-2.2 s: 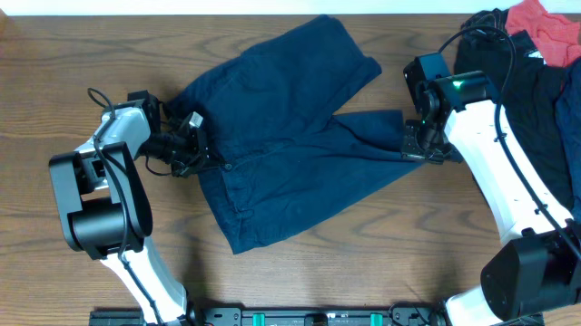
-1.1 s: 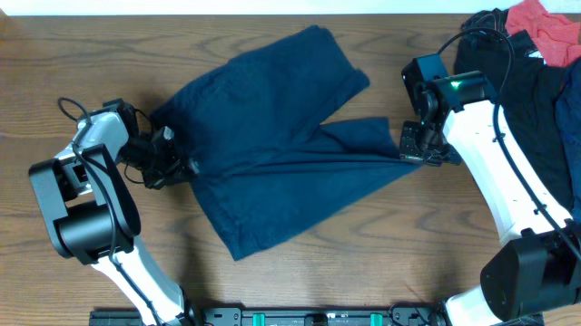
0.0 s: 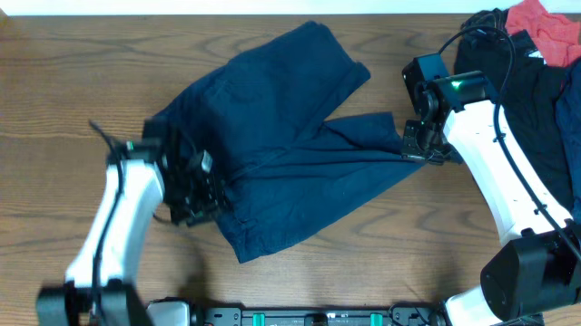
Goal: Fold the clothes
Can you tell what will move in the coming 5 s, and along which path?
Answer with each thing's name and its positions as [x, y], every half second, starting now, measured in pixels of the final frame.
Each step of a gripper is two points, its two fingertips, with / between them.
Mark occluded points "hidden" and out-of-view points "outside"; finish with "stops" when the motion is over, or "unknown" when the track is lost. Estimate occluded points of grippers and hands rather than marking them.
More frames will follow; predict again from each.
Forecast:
navy blue shorts: [278, 142] [278, 142] [278, 142] [278, 142] [278, 141] [279, 139] [274, 137] [270, 135] [272, 136] [270, 137] [261, 137]
robot's left gripper: [220, 218]/[233, 211] [232, 255]/[244, 242] [244, 263]/[252, 247] [249, 267]/[256, 250] [255, 250]/[256, 249] [244, 253]/[245, 253] [227, 260]/[228, 259] [187, 215]/[188, 214] [176, 176]/[177, 175] [159, 168]/[159, 167] [159, 175]/[160, 175]
robot's right gripper: [429, 158]/[429, 158] [428, 157]/[428, 157] [428, 156]/[428, 156] [428, 156]/[428, 156] [429, 156]/[429, 156] [431, 156]/[431, 156] [431, 147]/[431, 147] [392, 82]/[392, 82] [374, 60]/[374, 60] [346, 56]/[346, 56] [325, 47]/[325, 47]

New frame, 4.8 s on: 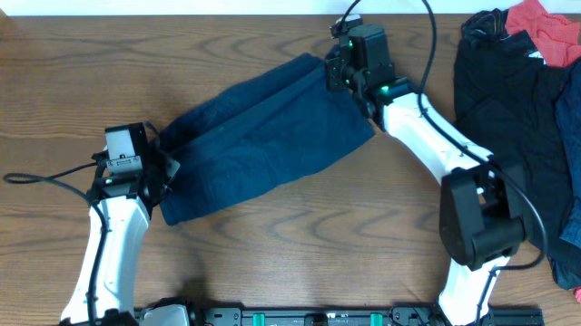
navy blue shorts: [265, 138] [255, 137] [247, 138] [239, 140] [241, 138] [241, 138] [241, 138] [259, 144] [277, 151] [284, 154] [284, 154]
robot's left gripper: [161, 172]/[162, 171] [155, 177]/[155, 176] [150, 179]/[151, 178] [125, 192]/[139, 165] [135, 162]/[147, 146] [181, 179]/[195, 168] [184, 186]/[198, 175] [184, 190]/[199, 180] [190, 201]/[198, 196] [185, 159]/[195, 153] [204, 144]/[213, 139]
robot's right gripper: [335, 56]/[335, 56] [315, 39]/[315, 39] [301, 36]/[301, 36] [286, 64]/[322, 52] [338, 61]/[381, 52] [316, 112]/[350, 102] [326, 104]/[334, 101] [357, 132]/[357, 132] [385, 153]/[391, 153] [374, 91]/[376, 91] [346, 99]/[346, 99]

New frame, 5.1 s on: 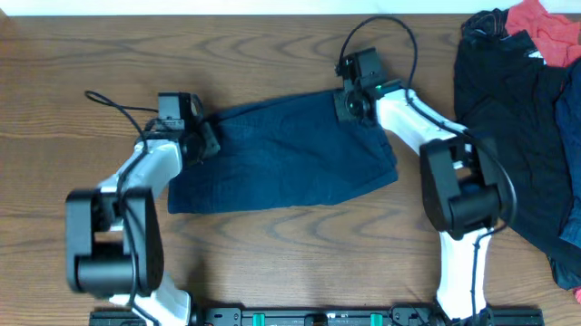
navy blue shorts: [284, 154] [281, 151] [281, 151] [279, 152] [278, 153] [274, 155] [261, 159] [267, 170] [274, 173] [280, 173] [286, 174]
robot's left gripper: [203, 148]/[213, 143] [194, 143]/[205, 138] [152, 159]/[184, 141] [161, 188]/[190, 165] [201, 178]/[211, 167] [199, 188]/[199, 187] [182, 172]/[183, 172] [219, 156]/[220, 156] [224, 152]/[224, 152] [223, 153]/[224, 152] [244, 158]/[245, 157]
robot's right gripper: [345, 106]/[345, 106] [362, 104]/[364, 104] [351, 83]/[362, 81] [287, 151]/[295, 147] [289, 169]/[296, 165] [290, 170]/[295, 167] [278, 178]/[283, 175] [230, 198]/[235, 195] [227, 196]/[234, 193] [323, 144]/[333, 142] [332, 175]/[341, 173]

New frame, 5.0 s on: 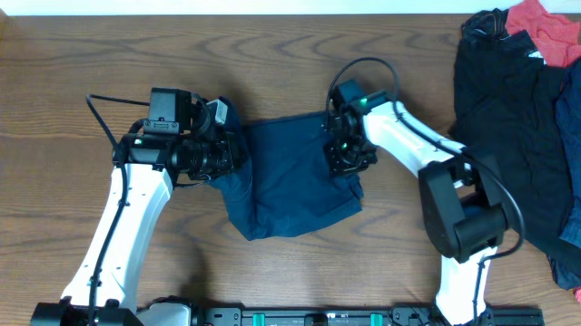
navy blue shorts: [286, 174] [285, 176] [285, 178] [284, 179] [284, 180] [284, 180] [284, 180] [308, 190] [321, 192] [326, 194] [330, 197]
robot's left gripper: [244, 158]/[245, 157] [238, 144]/[239, 144] [270, 164]/[271, 164] [281, 168]/[290, 168] [251, 158]/[287, 154] [212, 146]/[248, 137] [213, 164]/[247, 155] [213, 168]/[247, 159] [235, 139]/[265, 131] [255, 139]/[277, 134] [259, 193]/[260, 193]
robot's right gripper: [333, 174]/[342, 172] [326, 175]/[334, 173] [322, 177]/[330, 175] [322, 177]/[330, 175] [329, 183]/[338, 181] [321, 134]/[336, 129] [293, 176]/[308, 168] [348, 194]/[348, 194] [362, 202]/[362, 202] [362, 202]/[362, 202] [375, 190]/[375, 190]

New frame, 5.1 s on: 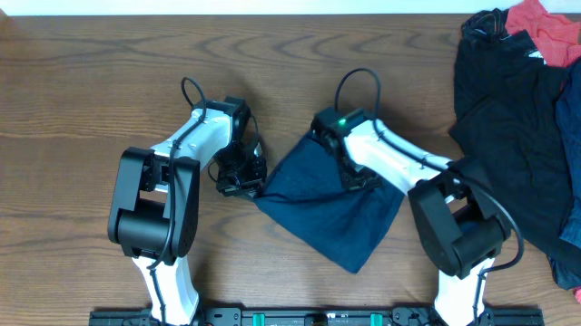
navy blue shorts: [331, 197] [330, 194] [327, 197] [325, 197] [325, 197] [307, 187] [252, 160] [143, 113] [130, 115] [128, 121] [120, 121]
robot's left gripper: [258, 201]/[259, 201] [255, 210]/[256, 210] [246, 199]/[261, 197] [245, 161]/[282, 160] [271, 176]/[303, 179] [287, 190]/[291, 190] [208, 160]/[209, 160] [109, 132]/[110, 132] [65, 149]/[92, 129] [113, 118]/[139, 92] [185, 92]/[219, 78]
robot's right gripper: [378, 182]/[378, 182] [398, 146]/[400, 146] [405, 161]/[408, 161] [392, 190]/[395, 190] [389, 206]/[391, 206] [389, 206]/[391, 206] [404, 201]/[405, 201] [407, 198]/[409, 198] stops

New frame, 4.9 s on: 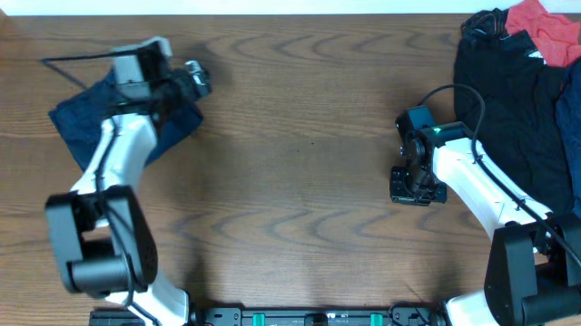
navy blue shorts: [123, 120] [108, 124] [94, 129] [83, 133] stops
robot's left gripper: [177, 87]/[210, 73] [175, 129]/[207, 112] [147, 154]/[181, 135] [144, 157]/[179, 138] [193, 152]/[235, 146] [171, 188]/[219, 183] [135, 201]/[192, 198] stops
robot's right gripper: [408, 202]/[410, 202] [408, 202]/[410, 202] [408, 200]/[410, 201] [401, 194]/[411, 195] [370, 135]/[404, 136] [400, 104]/[451, 106] [439, 160]/[495, 164] [436, 222]/[491, 227] [442, 223]/[497, 230] [452, 193]/[506, 203] [429, 177]/[479, 178]

